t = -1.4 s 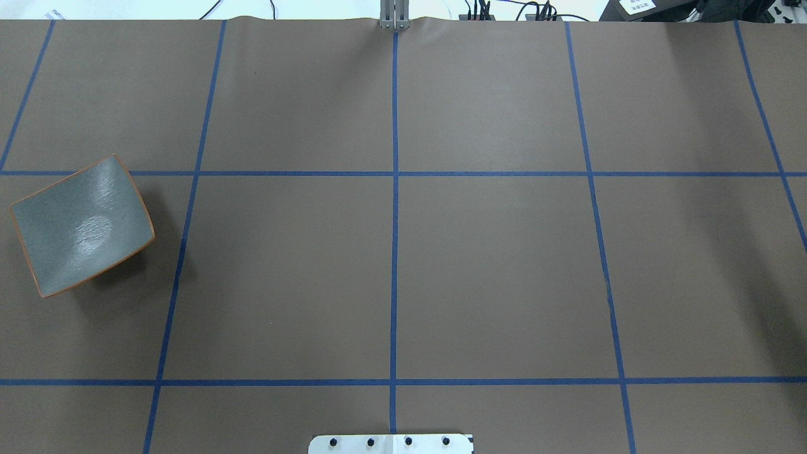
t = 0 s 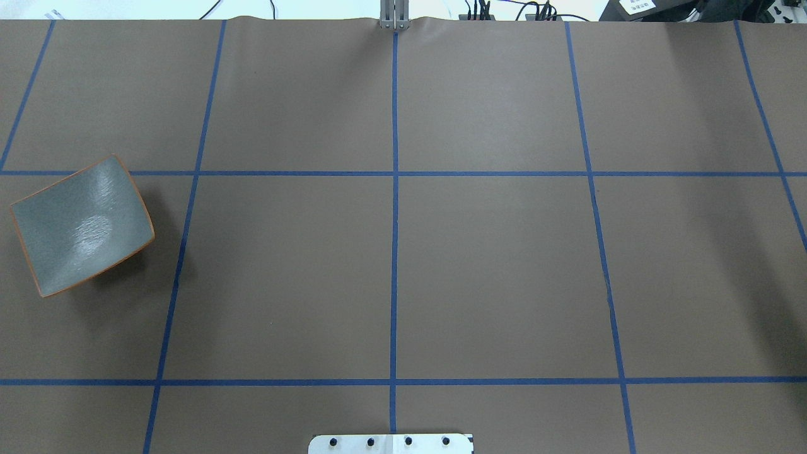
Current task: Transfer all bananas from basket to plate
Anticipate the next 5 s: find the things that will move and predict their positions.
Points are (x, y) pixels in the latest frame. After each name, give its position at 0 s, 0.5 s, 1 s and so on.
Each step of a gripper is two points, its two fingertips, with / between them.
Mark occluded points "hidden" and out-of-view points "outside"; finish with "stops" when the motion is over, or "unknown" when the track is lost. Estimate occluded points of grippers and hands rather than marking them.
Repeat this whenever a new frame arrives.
robot's left gripper: outside outside outside outside outside outside outside outside outside outside (65, 142)/(104, 142)
robot's right gripper: outside outside outside outside outside outside outside outside outside outside (597, 150)/(617, 153)

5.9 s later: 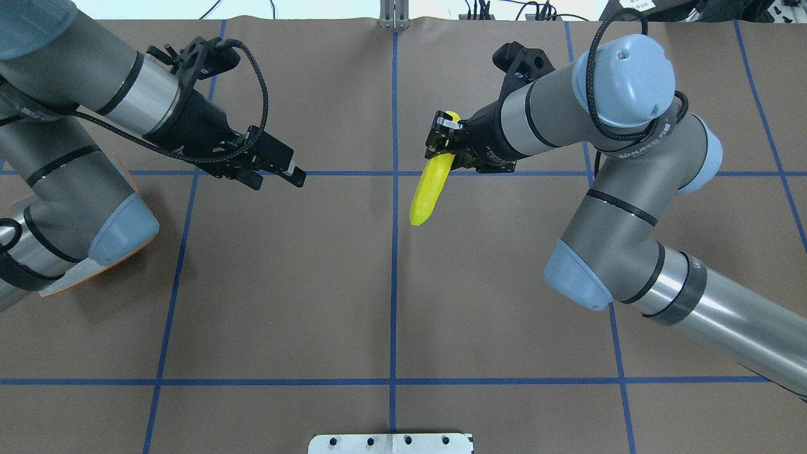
slender yellow banana: (434, 172) (393, 190) (355, 207) (349, 212) (346, 211) (340, 208) (311, 195) (201, 199) (91, 202) (50, 204) (68, 206)
robot's left gripper: (262, 184)/(301, 181) (310, 199)/(345, 203) (334, 206)/(365, 215) (339, 206)/(367, 216) (347, 210)/(367, 217) (350, 214)/(363, 217) (318, 210)/(331, 212) (171, 212)/(182, 212) (55, 222)/(67, 226) (45, 209)/(58, 214) (44, 208)/(58, 213)
robot's right gripper: (430, 156)/(450, 165) (376, 166)/(396, 177) (352, 175)/(372, 187) (346, 180)/(367, 193) (343, 181)/(364, 194) (337, 175)/(373, 196) (380, 151)/(426, 183) (465, 136)/(505, 169) (508, 131)/(546, 162) (528, 132)/(566, 161) (535, 131)/(574, 159)

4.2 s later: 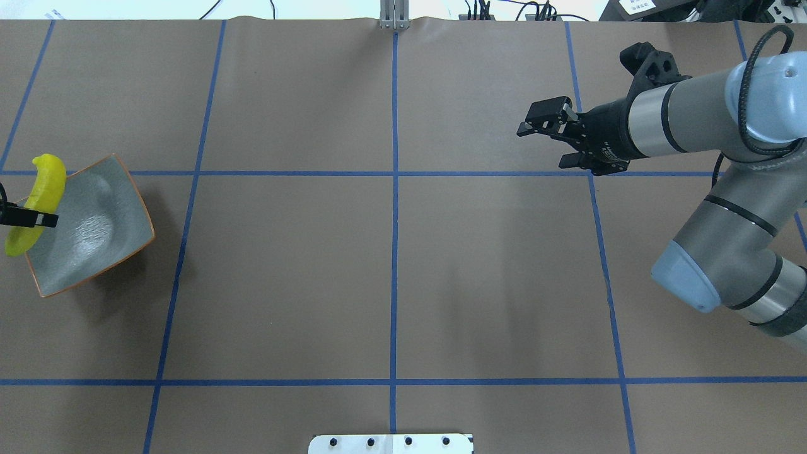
slender yellow banana: (40, 203) (58, 205) (76, 207) (93, 209) (92, 213) stops
robot's left gripper: (45, 217)/(58, 221) (45, 207)/(58, 212) (45, 209)/(58, 214) (41, 210)/(64, 218) (40, 207)/(67, 217) (38, 208)/(65, 218) (36, 204)/(63, 214) (35, 203)/(64, 212) (35, 200)/(66, 210) stops
robot's right gripper: (521, 132)/(559, 161) (533, 132)/(571, 161) (537, 130)/(575, 159) (539, 129)/(577, 157) (564, 124)/(602, 152) (661, 148)/(704, 165) (798, 180)/outside outside outside outside outside

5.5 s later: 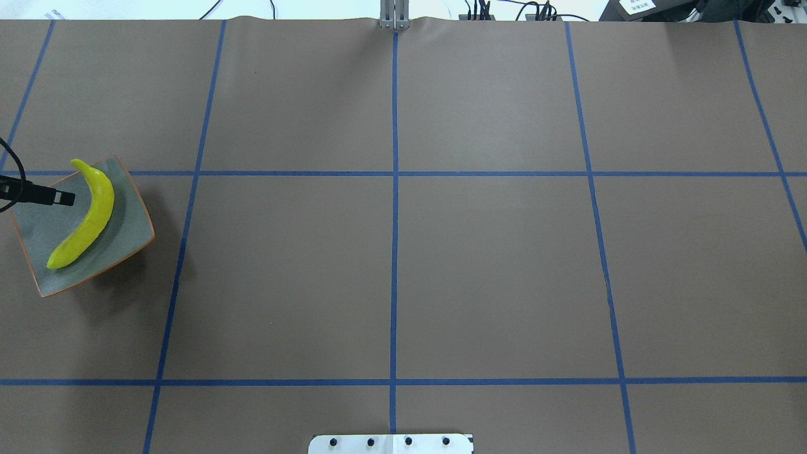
thick yellow banana: hidden hidden hidden (694, 107) (589, 118) (510, 132) (472, 145) (459, 150) (448, 153) stops
robot's left gripper: (43, 193)/(75, 202) (51, 187)/(83, 193) (98, 162)/(128, 164) (216, 158)/(246, 154) (328, 170)/(361, 166) (398, 174)/(438, 164) (428, 186)/(470, 177) (433, 187)/(474, 177) (438, 185)/(477, 175) (446, 185)/(475, 178) (452, 184)/(470, 179)
robot's right gripper: outside outside outside (732, 109)/(750, 113) (571, 107)/(589, 115) (499, 122)/(518, 130) (460, 133)/(480, 142) (446, 137)/(467, 146) (436, 140)/(457, 149) stops

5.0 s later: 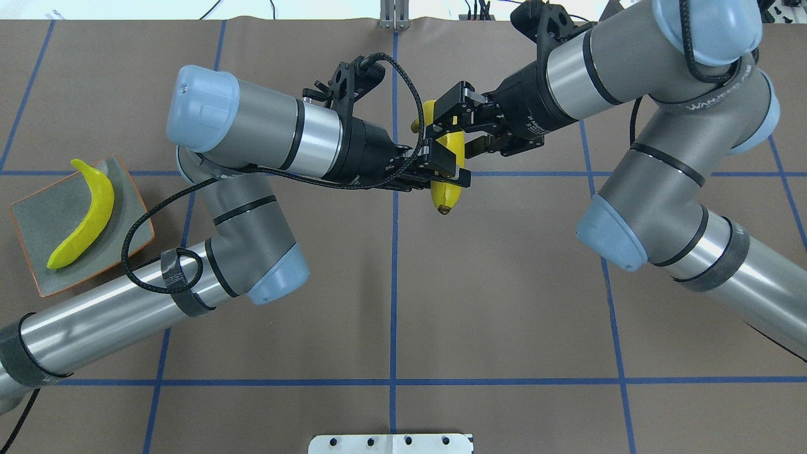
slender yellow banana: (89, 218) (89, 218) (89, 218) (89, 218) (89, 218) (89, 218) (89, 218) (83, 219) (74, 221) stops
thick yellow banana: (445, 154) (397, 148) (247, 132) (148, 170) (99, 205) (85, 221) (82, 215) (85, 217) (90, 223) (94, 227) (97, 228)
robot's left gripper: (451, 184)/(469, 179) (407, 182)/(424, 176) (244, 163)/(255, 159) (144, 203)/(152, 209) (85, 244)/(93, 253) (75, 258)/(84, 266) (76, 247)/(84, 257) (80, 241)/(89, 251) (79, 236)/(91, 249) (71, 223)/(94, 248) (45, 205)/(72, 226)
robot's right gripper: (431, 139)/(459, 152) (456, 128)/(500, 150) (526, 124)/(568, 145) (575, 130)/(615, 145) (582, 132)/(623, 144) (584, 132)/(624, 144) (584, 132)/(624, 144) (583, 131)/(624, 144) (588, 127)/(629, 140) (598, 126)/(638, 139) (668, 144)/(707, 155)

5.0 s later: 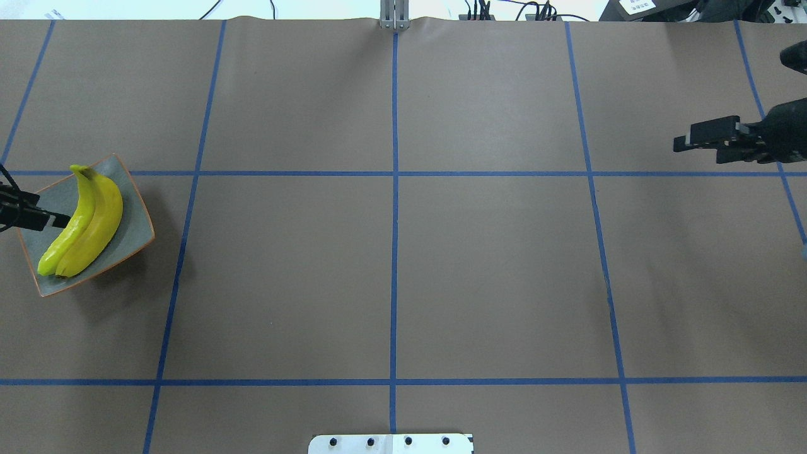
robot's left gripper: (41, 202)/(69, 222) (12, 186)/(46, 201) (8, 190)/(43, 203) (5, 193)/(39, 204) (6, 191)/(40, 201) (3, 189)/(39, 199) (2, 189)/(38, 199) (2, 188)/(38, 198) (4, 186)/(40, 196) (7, 184)/(43, 194) (27, 168)/(63, 176)
robot's right gripper: (678, 148)/(718, 158) outside outside outside outside outside outside outside outside outside outside

